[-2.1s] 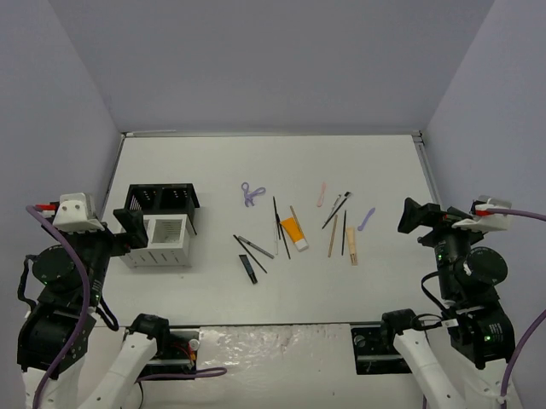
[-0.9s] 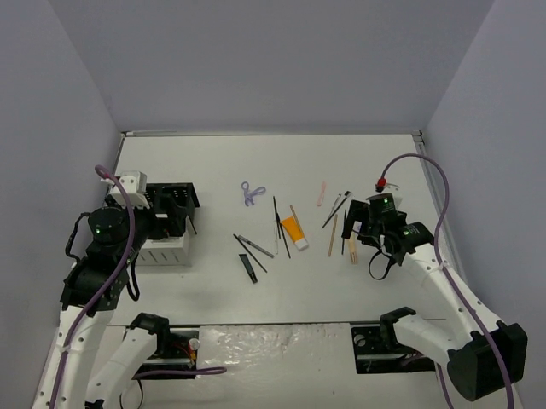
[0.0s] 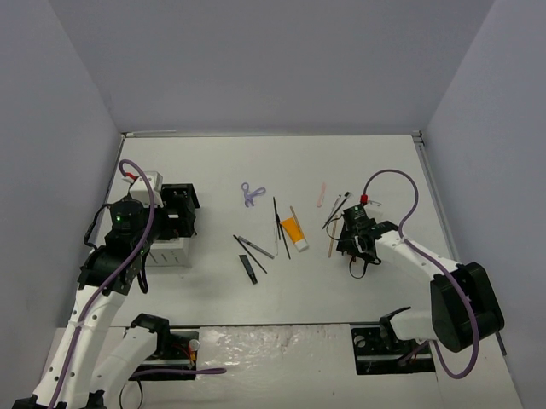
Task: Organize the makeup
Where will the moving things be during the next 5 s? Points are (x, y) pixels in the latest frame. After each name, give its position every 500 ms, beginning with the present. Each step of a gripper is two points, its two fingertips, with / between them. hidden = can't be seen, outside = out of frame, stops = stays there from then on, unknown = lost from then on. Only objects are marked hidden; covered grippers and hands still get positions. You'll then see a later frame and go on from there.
beige makeup tube: (352, 245) hidden hidden (300, 197) (279, 197) (256, 198) (233, 198) (156, 216) (137, 226) (135, 231) (133, 229)
robot's left gripper: (160, 214)/(193, 214) (159, 214)/(193, 214) (161, 215)/(194, 215) (191, 193)/(218, 192) (235, 194)/(257, 196) (253, 195)/(260, 196) (236, 191)/(239, 191) (135, 199)/(140, 197) (113, 216)/(118, 212) (102, 227)/(128, 207) (145, 199)/(177, 190)
robot's right gripper: (344, 249)/(361, 254) (348, 254)/(356, 257) (346, 252)/(351, 253) (297, 216)/(302, 213) (260, 218)/(264, 214) (254, 218)/(258, 213) (247, 225)/(269, 200) (274, 225)/(302, 205) (282, 233)/(310, 214) (287, 233)/(317, 219) (291, 244)/(315, 235)

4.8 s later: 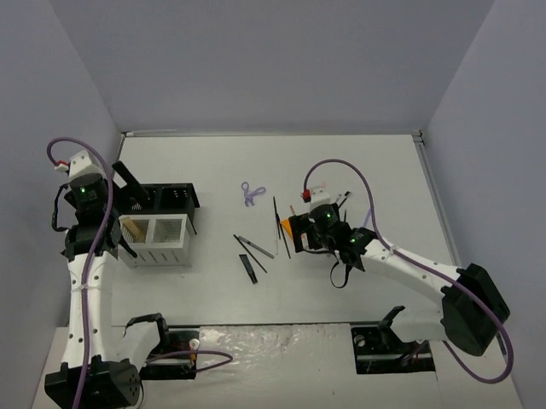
orange tube with white cap: (294, 233) (294, 233) hidden hidden hidden (272, 199) (268, 201) (262, 205) (259, 203) (197, 203) (137, 214)
robot's left gripper: (108, 203)/(139, 185) (169, 209)/(200, 206) (169, 211)/(201, 208) (169, 211)/(201, 208) (171, 211)/(202, 209) (191, 205)/(219, 201) (235, 197)/(260, 197) (252, 196)/(272, 195) (260, 194)/(264, 194) (211, 193)/(215, 192) (125, 196)/(130, 195)
robot's right gripper: (294, 239)/(320, 230) (292, 248)/(312, 240) (293, 246)/(309, 240) (292, 247)/(306, 240) (296, 244)/(305, 240) (284, 218)/(294, 213) (267, 219)/(275, 211) (263, 221)/(271, 212) (263, 221)/(270, 213) (258, 233)/(280, 209) (264, 244)/(286, 221)

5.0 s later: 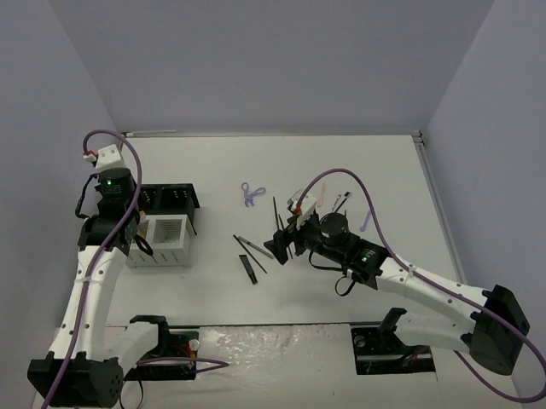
orange tube with white cap: (136, 213) (138, 232) (135, 235) hidden hidden hidden hidden (132, 235) hidden (132, 235) (132, 235)
small black tube: (248, 268) (248, 268) (248, 268) (246, 259) (244, 247) (242, 235) (244, 234) (246, 233) (219, 220) hidden (140, 227)
robot's left gripper: (127, 195)/(132, 193) (112, 214)/(128, 207) (111, 205)/(144, 190) (151, 207)/(183, 200) (168, 216)/(198, 210) (205, 221)/(232, 217) (231, 216)/(257, 214) (249, 219)/(252, 218) (226, 209)/(230, 209) (125, 202)/(128, 201) (116, 216)/(133, 209)
robot's right gripper: (264, 244)/(286, 220) (268, 248)/(289, 225) (256, 264)/(275, 246) (242, 281)/(256, 270) (249, 275)/(253, 273) (242, 246)/(246, 243) (243, 240)/(247, 236) (245, 238)/(249, 234) (234, 247)/(262, 225) (249, 251)/(278, 229) (258, 254)/(286, 233)

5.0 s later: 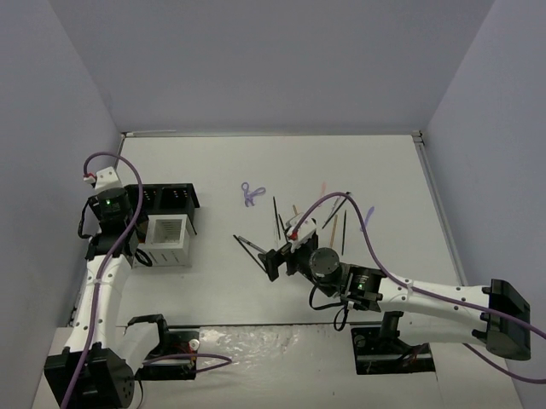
thin black makeup brush: (250, 254) (250, 254) (250, 254) (249, 254) (240, 243) (241, 232) (236, 221) (226, 208) (166, 194) (141, 194) (139, 196)
robot's left gripper: (116, 216)/(133, 209) (118, 207)/(151, 194) (152, 213)/(184, 206) (155, 214)/(186, 208) (168, 213)/(198, 208) (209, 208)/(236, 206) (242, 211)/(247, 210) (237, 196)/(239, 196) (133, 158)/(135, 157) (121, 167)/(126, 164) (111, 182)/(138, 167)
robot's right gripper: (258, 254)/(286, 233) (253, 267)/(272, 251) (250, 268)/(263, 258) (247, 256)/(251, 253) (242, 253)/(244, 251) (242, 232)/(244, 230) (245, 230)/(247, 228) (238, 236)/(262, 215) (256, 234)/(284, 216) (261, 241)/(288, 223) (270, 241)/(294, 230)

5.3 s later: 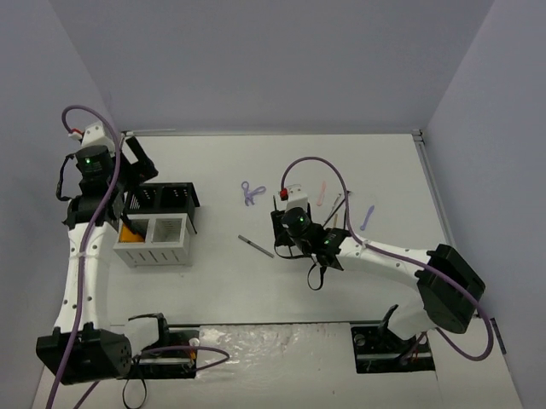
thin black makeup brush: (286, 236) (286, 236) (286, 231) (283, 221) (258, 210) (258, 211) (233, 201) (156, 172) hidden hidden (140, 197)
robot's left gripper: (120, 178)/(152, 164) (152, 205)/(182, 196) (156, 205)/(185, 196) (202, 200)/(229, 194) (241, 198)/(268, 195) (258, 199)/(262, 199) (253, 194)/(255, 193) (145, 153)/(147, 152) (123, 166)/(130, 163) (111, 173)/(144, 160) (136, 190)/(168, 179)
robot's right gripper: (277, 231)/(293, 226) (283, 242)/(293, 239) (286, 236)/(288, 236) (280, 224)/(283, 224) (261, 222)/(263, 221) (260, 218)/(262, 217) (254, 224)/(276, 210) (263, 224)/(290, 211) (268, 231)/(295, 218) (273, 231)/(298, 223) (280, 236)/(294, 232)

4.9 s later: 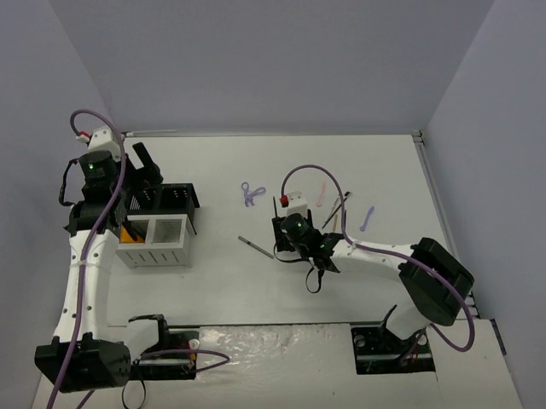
pointed black liner brush: (276, 217) (277, 217) (277, 217) (281, 213) (261, 200) (255, 200) (253, 199) (232, 195) (151, 175) hidden hidden
robot's left gripper: (125, 180)/(158, 168) (142, 196)/(174, 187) (144, 196)/(175, 187) (155, 196)/(183, 186) (214, 194)/(241, 190) (238, 189)/(259, 186) (257, 186)/(259, 186) (229, 172)/(231, 172) (137, 157)/(140, 156) (126, 175)/(131, 173) (103, 167)/(136, 152)
robot's right gripper: (279, 236)/(296, 232) (279, 241)/(292, 238) (277, 235)/(286, 233) (284, 230)/(286, 230) (271, 219)/(273, 218) (263, 220)/(265, 219) (263, 222)/(265, 221) (265, 225)/(294, 212) (292, 220)/(322, 215) (299, 222)/(330, 218) (317, 220)/(347, 222)

